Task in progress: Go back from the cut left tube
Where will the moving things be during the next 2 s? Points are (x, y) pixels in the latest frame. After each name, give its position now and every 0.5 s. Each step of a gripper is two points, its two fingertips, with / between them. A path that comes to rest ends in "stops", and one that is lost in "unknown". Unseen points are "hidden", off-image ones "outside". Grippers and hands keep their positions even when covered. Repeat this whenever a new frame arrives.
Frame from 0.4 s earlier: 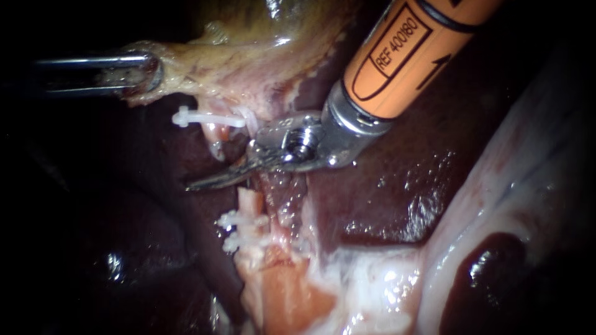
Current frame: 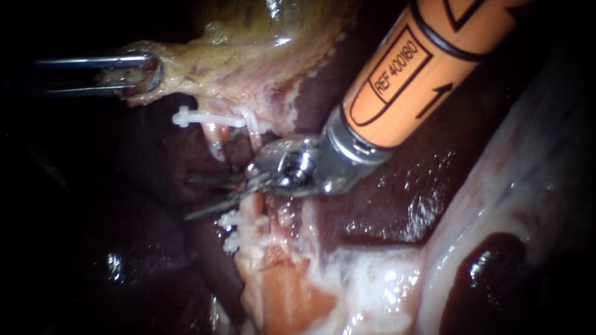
yellow-green gallbladder: (258, 54) (258, 54) (258, 54) (267, 57) (278, 62)
left gripper: (157, 62)/(155, 85) (157, 62)/(155, 85) (156, 61)/(155, 84) (173, 68)/(171, 91) (209, 83)/(207, 104)
right gripper: (189, 179)/(184, 219) (205, 192)/(207, 234) (314, 189)/(326, 245) (371, 170)/(381, 226) (380, 167)/(390, 221)

